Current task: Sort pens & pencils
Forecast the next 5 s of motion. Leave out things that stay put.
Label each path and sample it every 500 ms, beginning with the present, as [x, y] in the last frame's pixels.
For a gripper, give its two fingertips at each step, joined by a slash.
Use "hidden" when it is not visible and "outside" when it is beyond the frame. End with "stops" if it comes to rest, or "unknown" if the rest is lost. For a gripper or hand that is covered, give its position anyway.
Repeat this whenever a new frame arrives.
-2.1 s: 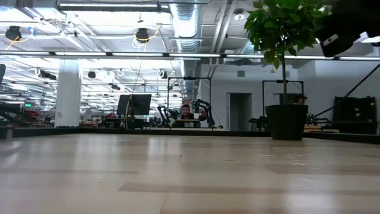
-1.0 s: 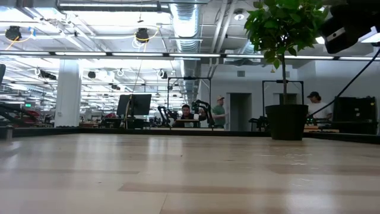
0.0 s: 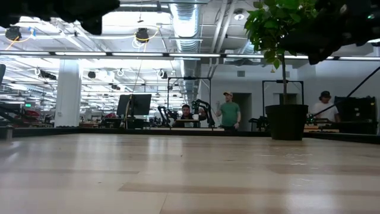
robot's left gripper: [120, 5]/[118, 3] [130, 23]/[128, 21] [131, 24]/[130, 23] [130, 20]/[128, 19] [129, 22]/[127, 20] [134, 25]/[132, 23] [126, 27]/[123, 24] [115, 25]/[112, 23] [103, 25]/[100, 23] [95, 37]/[92, 35] [94, 68]/[91, 67]
robot's right gripper: [281, 42]/[279, 46] [271, 51]/[272, 54] [274, 48]/[274, 50] [293, 39]/[289, 42] [299, 37]/[293, 41] [300, 47]/[294, 50] [300, 51]/[294, 55] [300, 54]/[294, 58] [300, 54]/[294, 58] [300, 54]/[294, 58] [301, 64]/[295, 67]

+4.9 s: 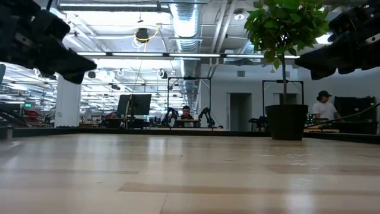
robot's right gripper: [300, 60]/[295, 63] [302, 80]/[297, 82] stops

